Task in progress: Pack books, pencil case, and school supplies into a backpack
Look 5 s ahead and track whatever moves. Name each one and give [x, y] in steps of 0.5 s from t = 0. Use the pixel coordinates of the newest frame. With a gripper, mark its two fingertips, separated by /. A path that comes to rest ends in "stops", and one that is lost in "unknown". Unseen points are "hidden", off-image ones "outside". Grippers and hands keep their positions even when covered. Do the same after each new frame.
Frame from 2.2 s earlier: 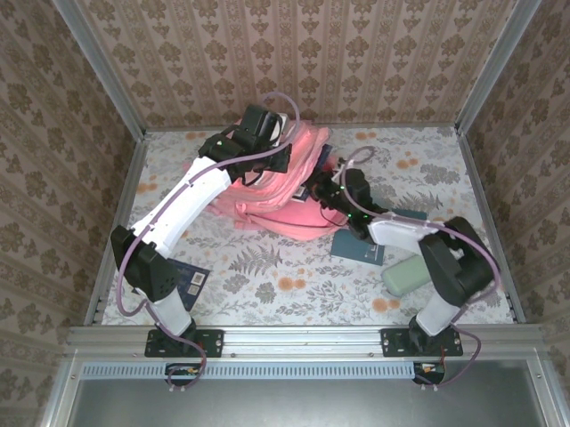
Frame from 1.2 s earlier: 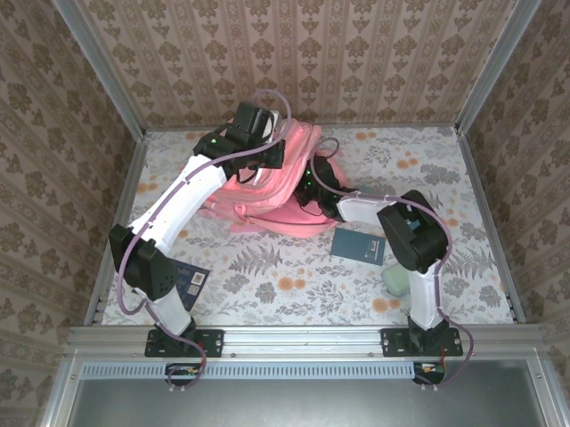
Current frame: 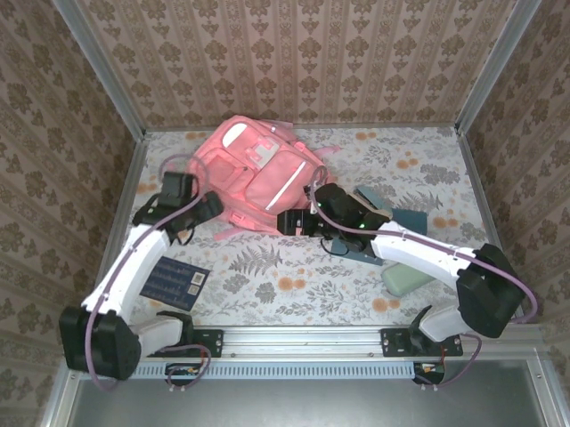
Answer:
navy book with barcodes: [172, 282] [172, 282] [207, 262] [229, 267] [233, 268] [233, 268] [231, 266] [226, 262] [227, 259] [234, 258] [287, 216]
robot's left gripper: [188, 216]/[214, 202] [175, 266]/[193, 244] [212, 248]/[231, 230] [232, 256]/[254, 242] [213, 275]/[222, 266] [213, 281]/[218, 276] [214, 277]/[216, 276] [212, 275]/[213, 274] [215, 277]/[216, 275] [211, 278]/[217, 272] [223, 227]/[235, 222]
robot's right gripper: [279, 220]/[303, 219] [271, 218]/[296, 216] [274, 218]/[298, 216] [266, 232]/[286, 229] [251, 251]/[262, 248] [237, 254]/[248, 251] [240, 258]/[251, 254] [237, 252]/[245, 252] [224, 259]/[231, 259] [238, 257]/[239, 256] [291, 213]/[293, 213]

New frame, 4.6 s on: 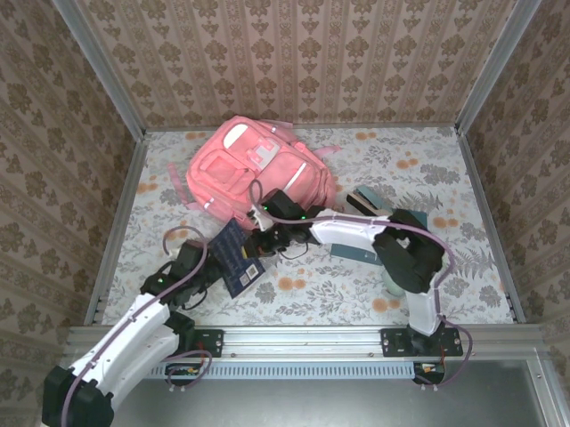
pink backpack: [259, 175] [259, 175] [259, 175] [256, 176] [253, 177] [249, 180] [246, 182] [237, 184] [222, 185] [216, 187] [212, 189]
navy book with barcodes: [236, 258] [300, 206] [352, 206] [341, 200] [330, 194] [318, 184] hidden hidden hidden hidden hidden
yellow illustrated book: hidden [311, 200] [311, 200] [311, 200] [311, 200] [311, 200] [311, 200] [311, 200] [311, 200] [312, 202] [318, 211]
small teal notebook: [358, 246] [358, 246] [358, 246] [358, 246] [358, 246] [358, 246] [358, 246] [358, 246] [358, 246] [360, 248] [370, 253]
robot's left gripper: [211, 270]/[218, 263] [233, 216]/[247, 212] [285, 192]/[302, 197] [294, 200]/[295, 200] [267, 168]/[267, 169] [259, 167]/[259, 167] [258, 165]/[258, 165] [246, 167]/[247, 167] [223, 169]/[223, 169] [226, 174]/[227, 174] [229, 183]/[229, 183]
robot's right gripper: [245, 252]/[246, 252] [309, 209]/[311, 209] [359, 211]/[361, 212] [362, 216]/[364, 217] [346, 207]/[347, 208] [299, 182]/[300, 183] [259, 176]/[262, 181] [266, 176]/[279, 187] [304, 187]/[311, 189] [308, 211]/[314, 213] [324, 230]/[330, 231]

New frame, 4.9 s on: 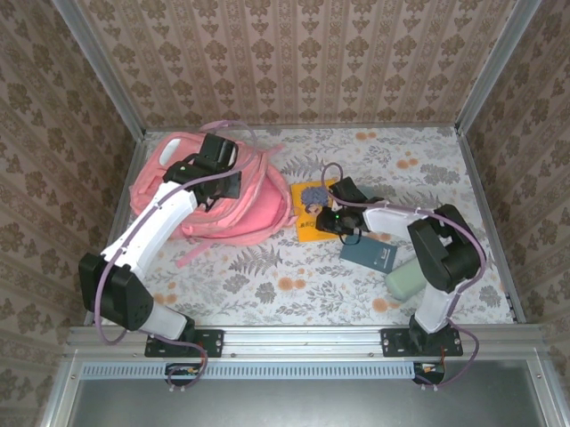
yellow illustrated book: [317, 210] [321, 215] [325, 220] [326, 222] [326, 222] [329, 219] [330, 209] [329, 197] [331, 178] [332, 169] [331, 174]
small teal notebook: [369, 253] [374, 256] [379, 260] stops
robot's left gripper: [229, 181]/[229, 181] [234, 187]/[246, 187] [286, 217]/[303, 214] [301, 235]/[316, 230] [305, 237]/[317, 233] [311, 233]/[319, 229] [324, 217]/[330, 214] [320, 203]/[322, 202] [322, 184]/[323, 183] [324, 175]/[325, 173] [322, 184]/[324, 182]
robot's right gripper: [320, 225]/[326, 226] [328, 234]/[340, 236] [338, 217]/[357, 219] [339, 226]/[355, 227] [337, 227]/[351, 228] [339, 225]/[352, 227] [336, 224]/[348, 227] [334, 201]/[349, 209] [336, 173]/[345, 188] [335, 164]/[339, 181] [334, 175]/[341, 193]

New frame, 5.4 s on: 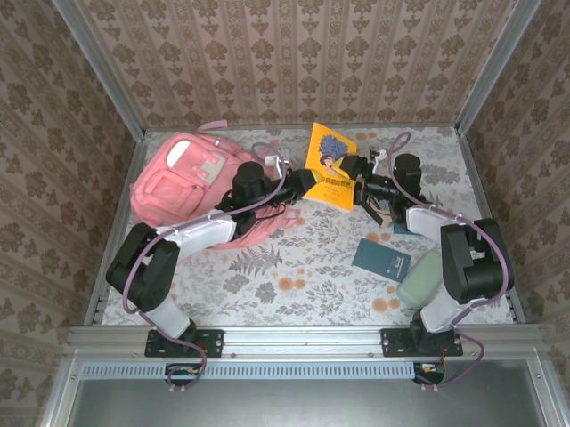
pink backpack: [208, 190] [208, 190] [208, 190] [208, 190] [208, 190] [223, 192] [230, 193] stops
yellow illustrated book: [330, 167] [328, 177] [334, 186] [335, 191] [333, 194] [293, 194] hidden hidden hidden hidden hidden
robot's left gripper: [322, 177]/[323, 176] [310, 189]/[314, 186] [260, 188]/[274, 188] [247, 205]/[261, 210] [250, 199]/[250, 199] [235, 163]/[235, 163] [244, 169]/[244, 169] [243, 169]/[243, 169] [243, 169]/[243, 169] [245, 169]/[246, 169] [247, 174]/[247, 174]
robot's right gripper: [333, 166]/[334, 183] [334, 177]/[334, 180] [341, 188]/[342, 191] [342, 191]/[344, 193] [337, 192]/[338, 195] [301, 197]/[302, 199] [254, 187]/[256, 189] [236, 181]/[244, 190] [247, 191]/[256, 198] [238, 196]/[242, 198] [250, 198]/[259, 203]

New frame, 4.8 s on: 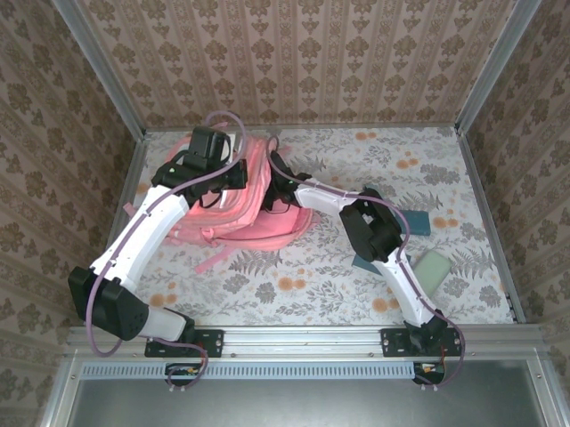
small teal notebook: [381, 261] [381, 261] [381, 261] [374, 258] [348, 249] [343, 246] [342, 246] [341, 245] [339, 244] [337, 243] [334, 242]
robot's left gripper: [246, 170]/[246, 170] [251, 185]/[251, 185] [255, 194]/[272, 194] [271, 200]/[288, 201] [284, 205]/[301, 206] [316, 240]/[329, 242] [322, 243]/[331, 244] [326, 244]/[329, 245] [324, 242]/[327, 242] [323, 241]/[330, 242] [317, 237]/[329, 238]
robot's right gripper: [235, 196]/[242, 201] [277, 190]/[288, 196] [359, 217]/[378, 226] [363, 244]/[382, 254] [331, 230]/[349, 239] [354, 229]/[381, 243] [357, 246]/[378, 256] [353, 249]/[369, 257] [348, 245]/[361, 252] [354, 252]/[362, 256] [353, 249]/[357, 252]

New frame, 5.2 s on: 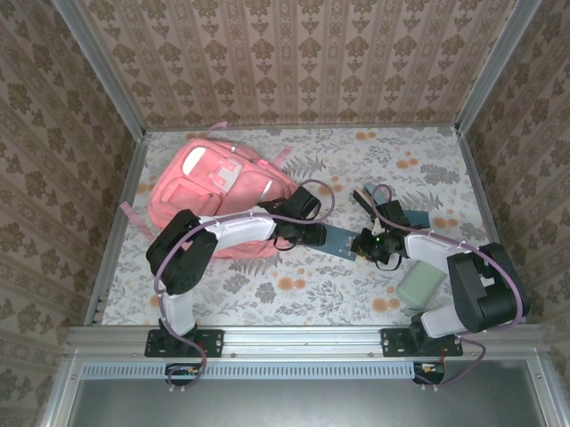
small teal notebook: [333, 241] [333, 241] [336, 239] [342, 236] [356, 234] [353, 244] [353, 244] [350, 239] [350, 234] [346, 229] [344, 215]
robot's left gripper: [311, 235]/[324, 236] [309, 236]/[322, 236] [314, 236]/[326, 234] [322, 229]/[330, 225] [337, 217]/[343, 211] [332, 233]/[342, 230] [327, 232]/[340, 231] [329, 235]/[341, 234] [340, 229]/[348, 225] [341, 232]/[343, 231] [333, 206]/[335, 205]
robot's right gripper: [353, 249]/[356, 251] [352, 248]/[356, 250] [354, 247]/[358, 250] [359, 246]/[364, 249] [359, 249]/[364, 251] [360, 248]/[366, 251] [373, 253]/[381, 257] [365, 243]/[373, 247] [361, 239]/[369, 243] [357, 234]/[369, 241] [352, 211]/[369, 224]

